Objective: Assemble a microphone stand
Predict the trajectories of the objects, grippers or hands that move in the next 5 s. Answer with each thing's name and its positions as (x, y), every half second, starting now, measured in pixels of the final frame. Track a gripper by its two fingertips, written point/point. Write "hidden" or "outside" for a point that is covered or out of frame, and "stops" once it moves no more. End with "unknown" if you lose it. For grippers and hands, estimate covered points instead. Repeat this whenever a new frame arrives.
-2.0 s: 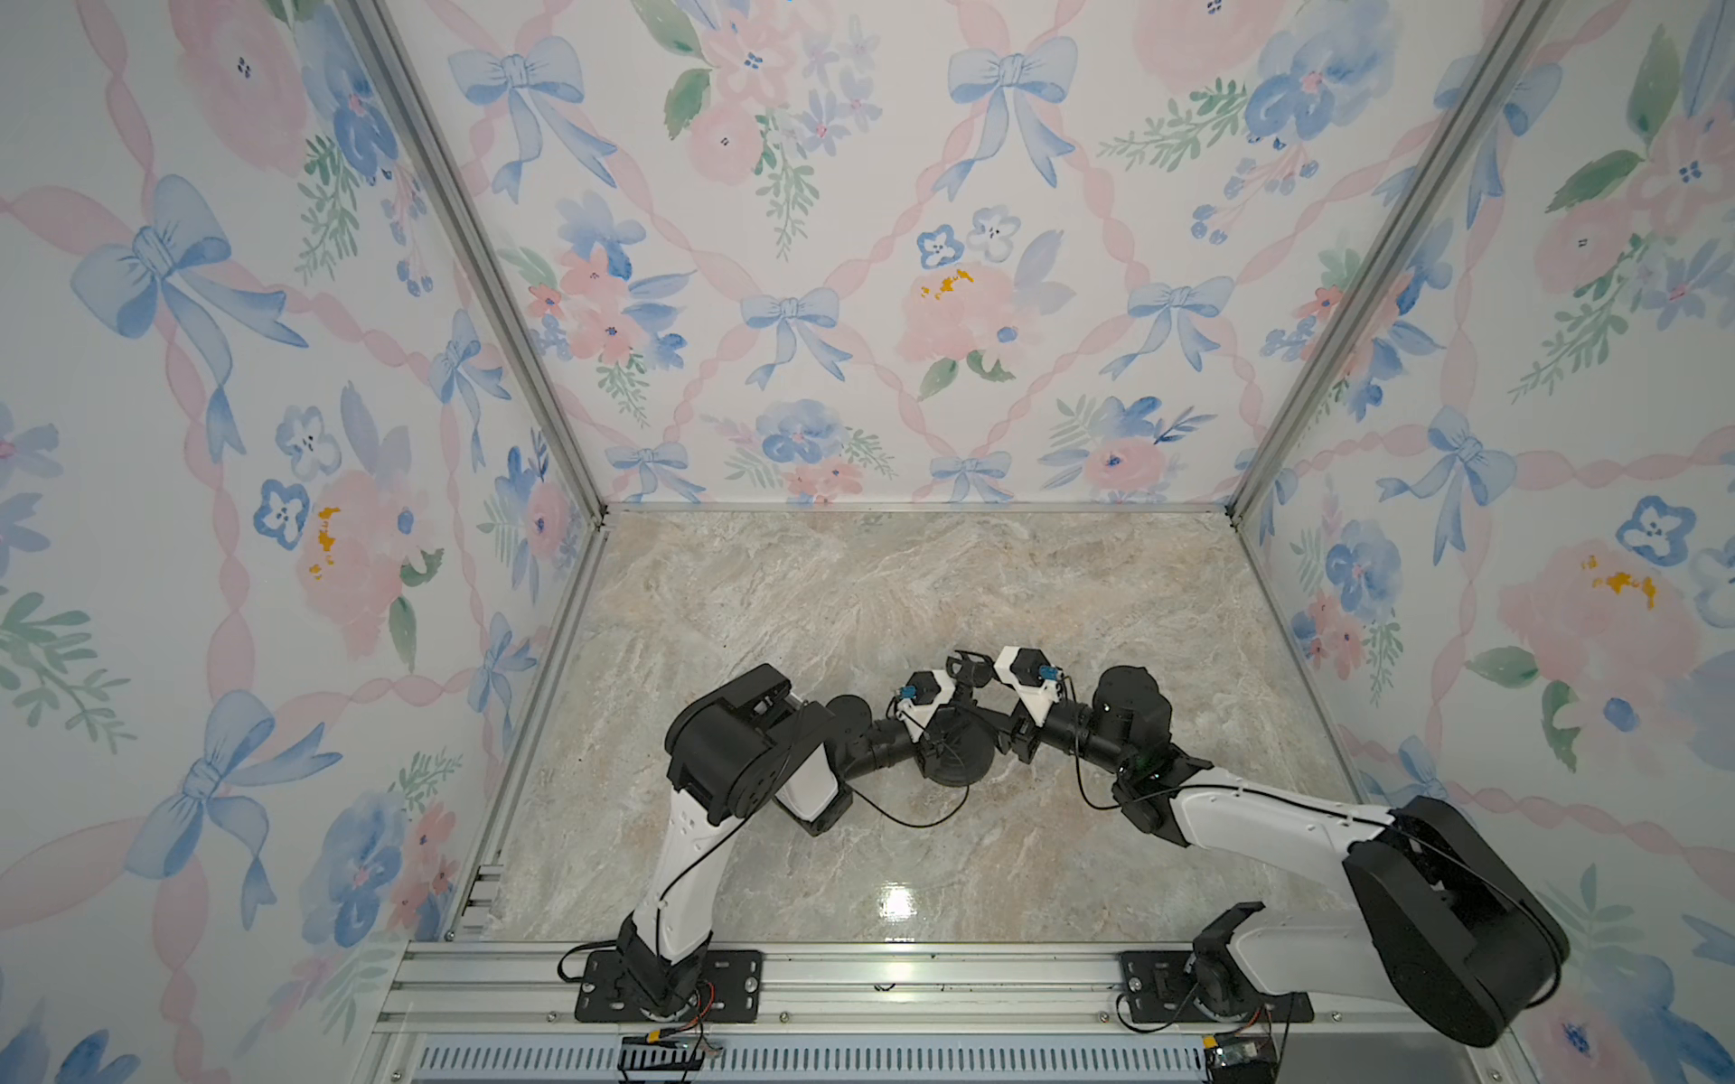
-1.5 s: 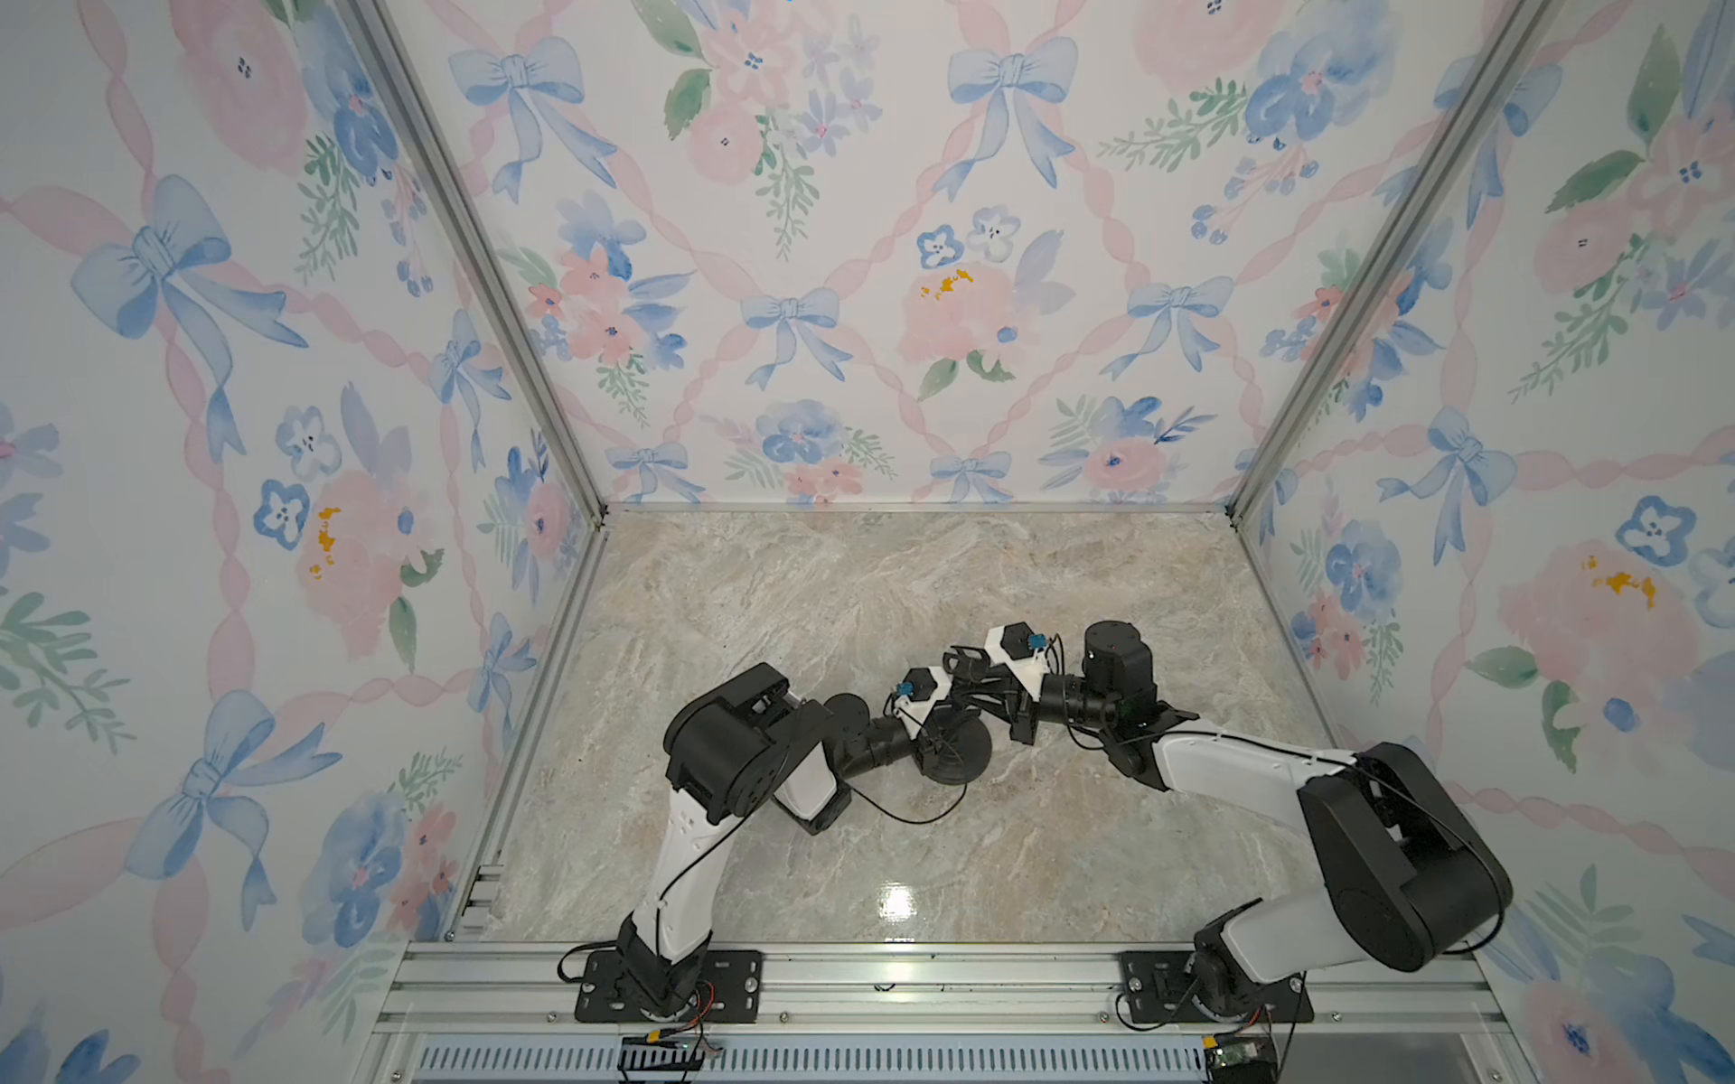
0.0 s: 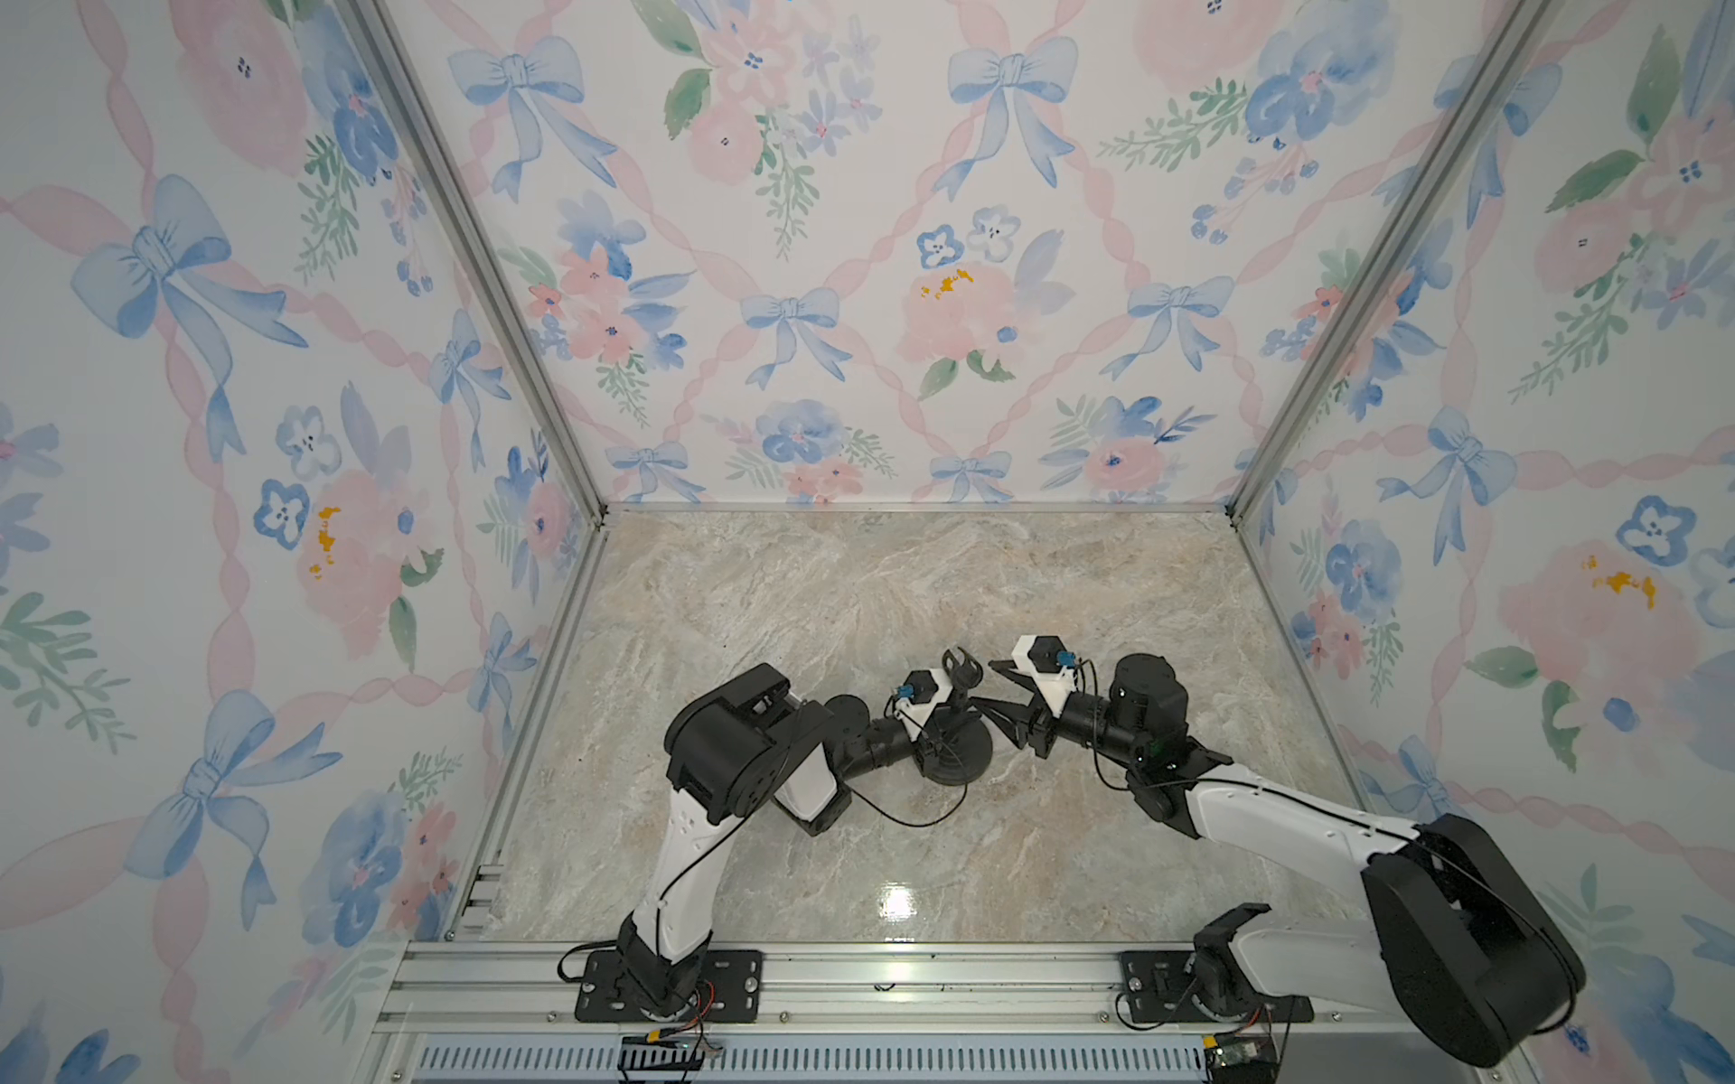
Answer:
robot's right gripper: (972, 699)/(991, 666) (949, 686)/(950, 679) (937, 685)/(946, 675) (941, 683)/(953, 677) (952, 713)/(973, 674) (947, 710)/(951, 684) (938, 690)/(941, 681) (934, 687)/(945, 680) (938, 693)/(948, 686) (942, 690)/(951, 682) (959, 718)/(976, 693)

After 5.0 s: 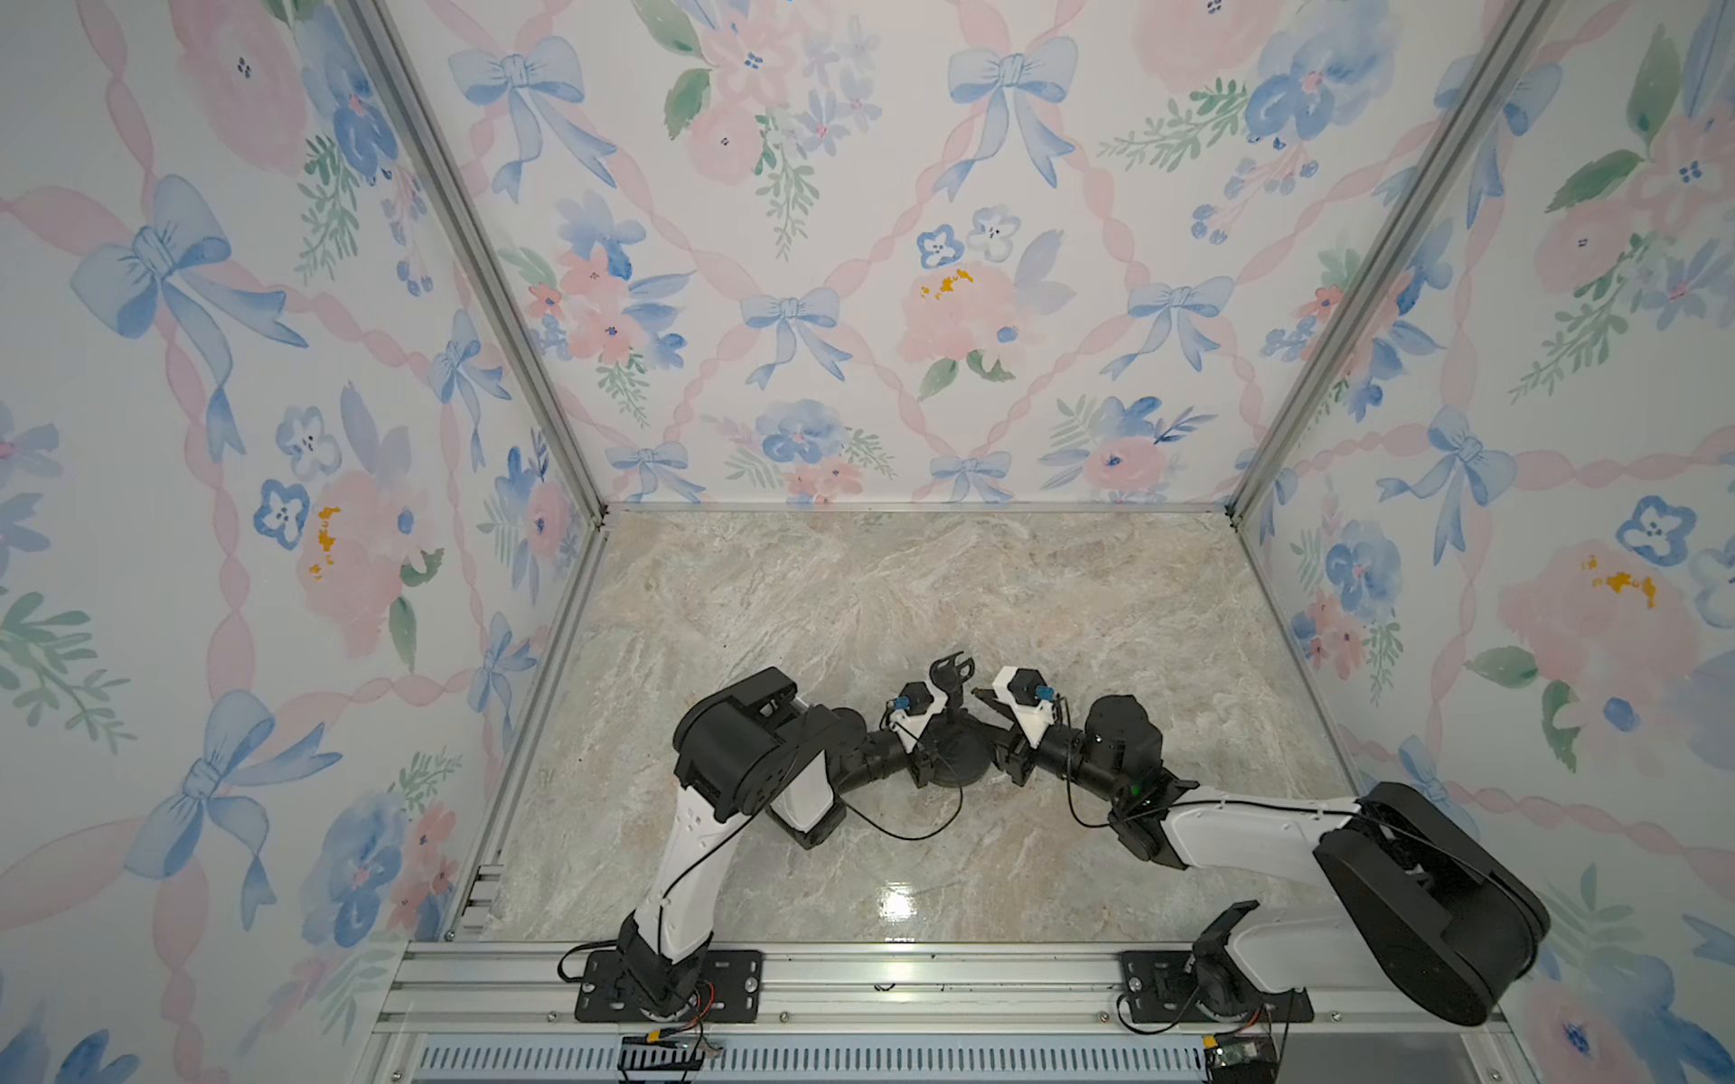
robot's right gripper: (959, 718)/(976, 693) (955, 698)/(960, 670) (947, 687)/(949, 678) (944, 691)/(953, 683) (949, 700)/(971, 683) (952, 712)/(965, 682) (949, 673)/(950, 672) (966, 699)/(977, 675) (968, 732)/(973, 698) (962, 704)/(971, 673) (953, 691)/(956, 677)

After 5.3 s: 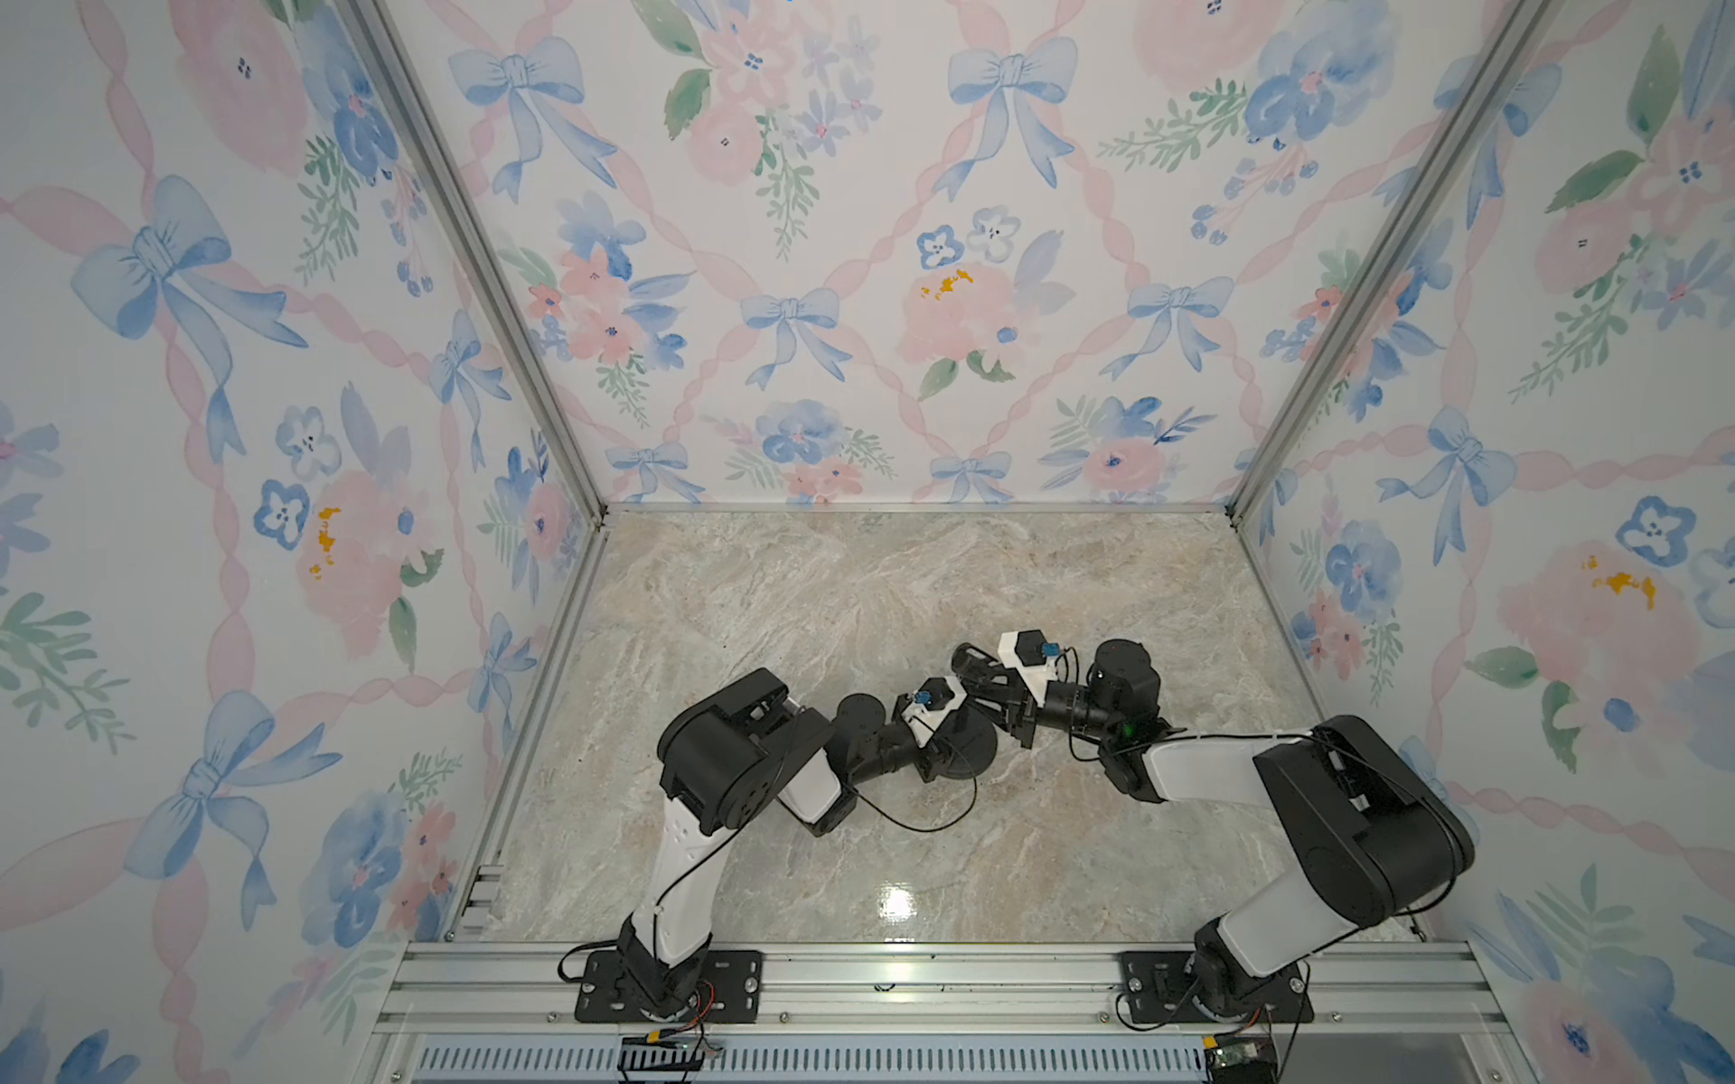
robot's right gripper: (956, 691)/(960, 677) (958, 693)/(962, 679) (955, 687)/(963, 674) (954, 689)/(963, 677) (947, 681)/(958, 670) (956, 684)/(972, 679) (946, 720)/(975, 694) (983, 699)/(998, 664) (966, 699)/(971, 665) (961, 682)/(963, 670) (961, 696)/(970, 684)

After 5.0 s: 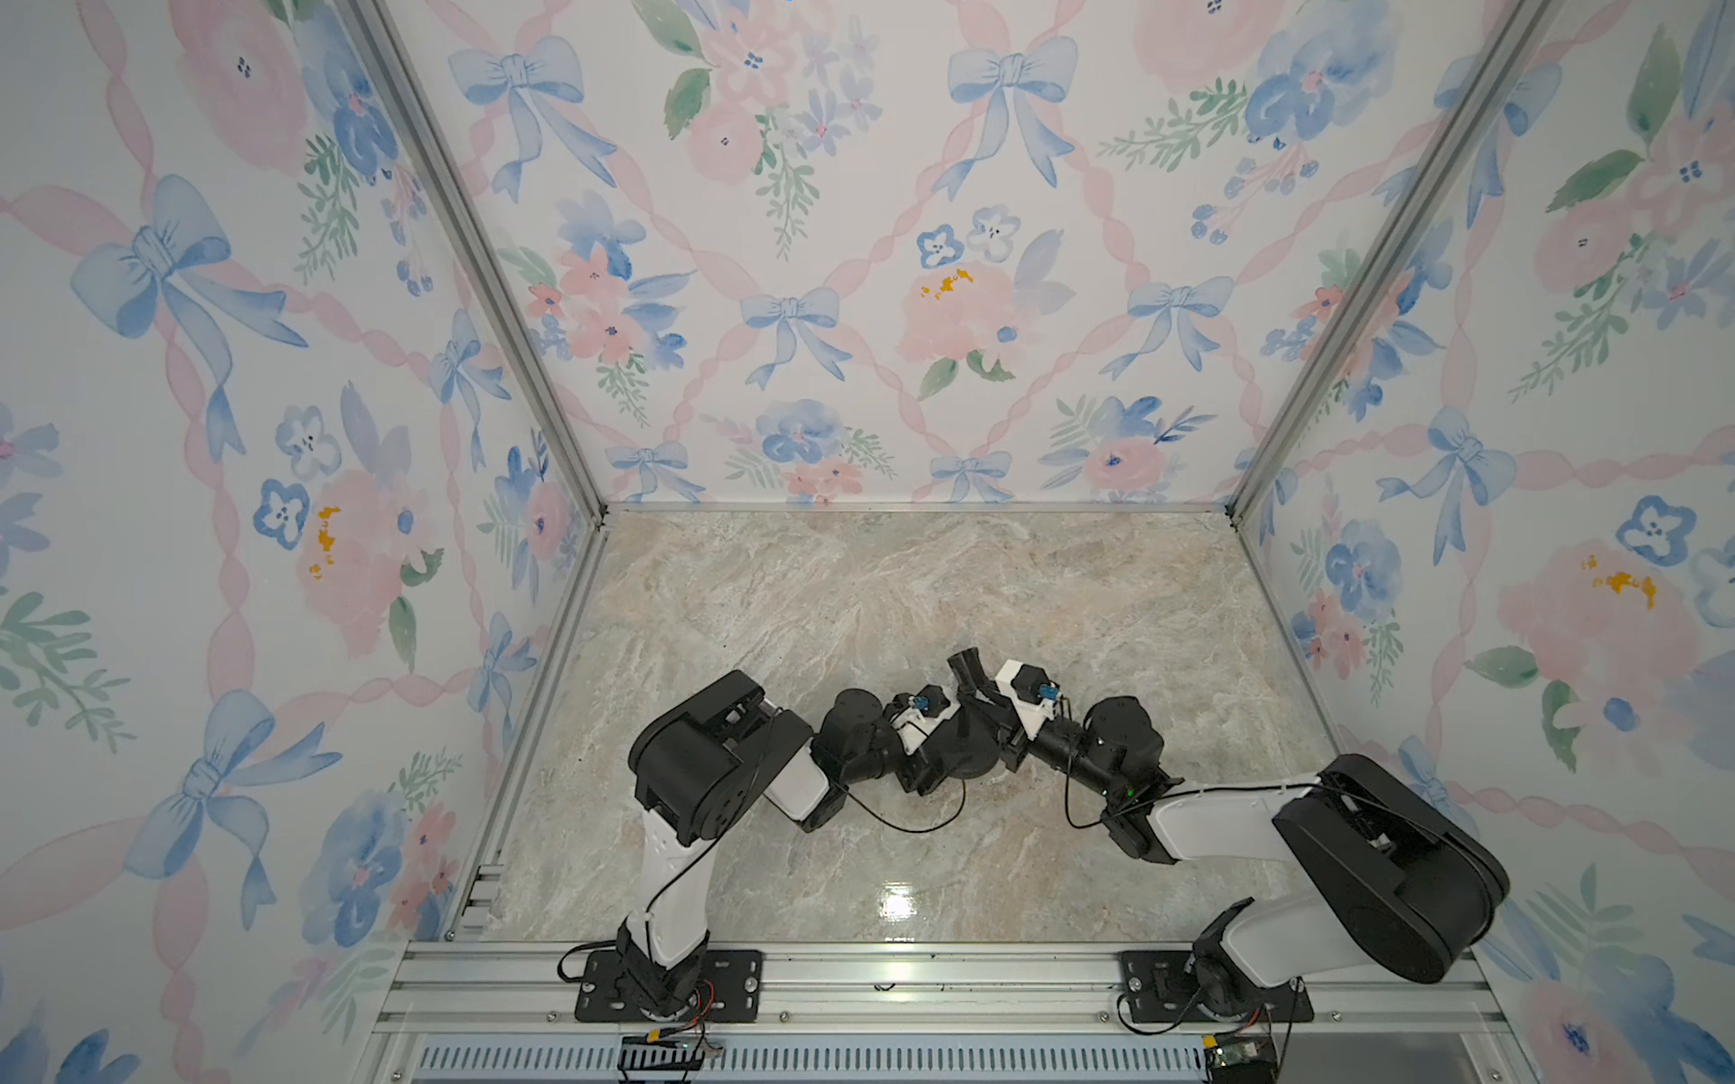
black round stand base: (962, 740) (965, 741) (967, 742) (968, 743) (968, 743) (971, 743) (970, 743) (967, 740) (961, 723) (947, 718) (933, 713)
black pole with microphone clip: (965, 688) (969, 690) (972, 691) (974, 689) (976, 686) (973, 691) (976, 688) (978, 683) (972, 666) (959, 661) (947, 656)
robot's left gripper: (944, 714)/(970, 758) (947, 717)/(971, 760) (947, 718)/(969, 758) (946, 718)/(969, 759) (946, 718)/(969, 759) (947, 718)/(969, 758) (947, 718)/(969, 757) (914, 691)/(955, 736) (864, 700)/(902, 702) (887, 720)/(911, 702) (898, 718)/(912, 699)
robot's right gripper: (960, 695)/(968, 683) (969, 695)/(980, 686) (976, 710)/(999, 688) (971, 696)/(982, 659) (967, 689)/(970, 676) (966, 692)/(974, 680) (966, 688)/(978, 678) (967, 684)/(979, 675) (961, 661)/(973, 652) (943, 665)/(954, 655) (937, 654)/(949, 643)

